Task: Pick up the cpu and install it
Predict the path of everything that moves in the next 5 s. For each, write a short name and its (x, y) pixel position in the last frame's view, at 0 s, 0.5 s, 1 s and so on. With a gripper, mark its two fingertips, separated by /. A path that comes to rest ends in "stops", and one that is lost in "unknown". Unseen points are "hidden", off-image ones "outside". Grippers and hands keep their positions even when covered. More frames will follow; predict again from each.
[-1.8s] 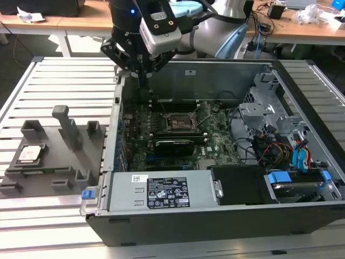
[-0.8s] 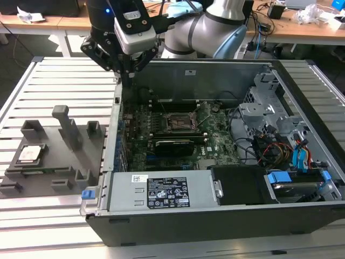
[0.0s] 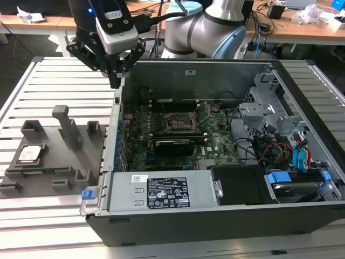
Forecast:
gripper: (117, 86)/(116, 86) (112, 86)/(112, 86) (104, 86)/(103, 86) (97, 86)/(97, 86) (89, 86)/(89, 86) (84, 86)/(83, 86) (76, 87)/(76, 86) (70, 87)/(70, 87) (64, 87)/(63, 87) (56, 87)/(56, 87) (51, 87)/(51, 87)

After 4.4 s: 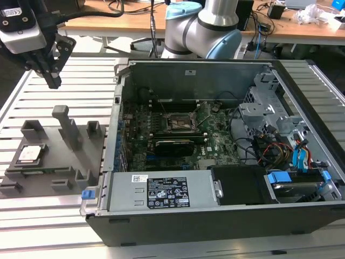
gripper: (58, 87)/(57, 87) (52, 87)/(52, 87) (46, 87)/(46, 87) (41, 87)/(41, 87) (37, 87)/(37, 87) (32, 87)/(32, 87) (27, 87)/(27, 87) (22, 87)/(22, 87) (18, 87)/(18, 87) (13, 87)/(13, 87) (8, 87)/(8, 87)

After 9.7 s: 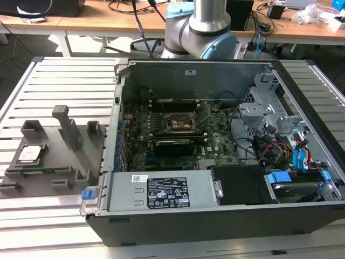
gripper: outside outside outside outside outside (0, 91)/outside (2, 93)/outside (3, 94)/outside (4, 95)/outside (6, 96)/outside (8, 98)/outside

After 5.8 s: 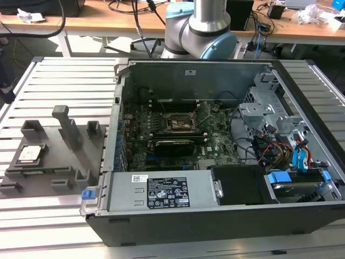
gripper: (11, 102)/outside (13, 104)/outside (14, 105)/outside (15, 107)/outside (16, 108)/outside (16, 110)/outside (17, 111)/outside (18, 112)/outside (19, 113)/outside (19, 114)/outside (20, 115)/outside

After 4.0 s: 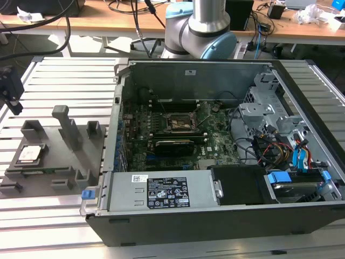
gripper: (19, 113)/outside (19, 114)/outside (20, 115)/outside (21, 116)/outside (22, 118)/outside (23, 119)/outside (24, 120)/outside (25, 122)/outside (26, 123)/outside (27, 125)/(0, 125) (28, 126)/(1, 127)

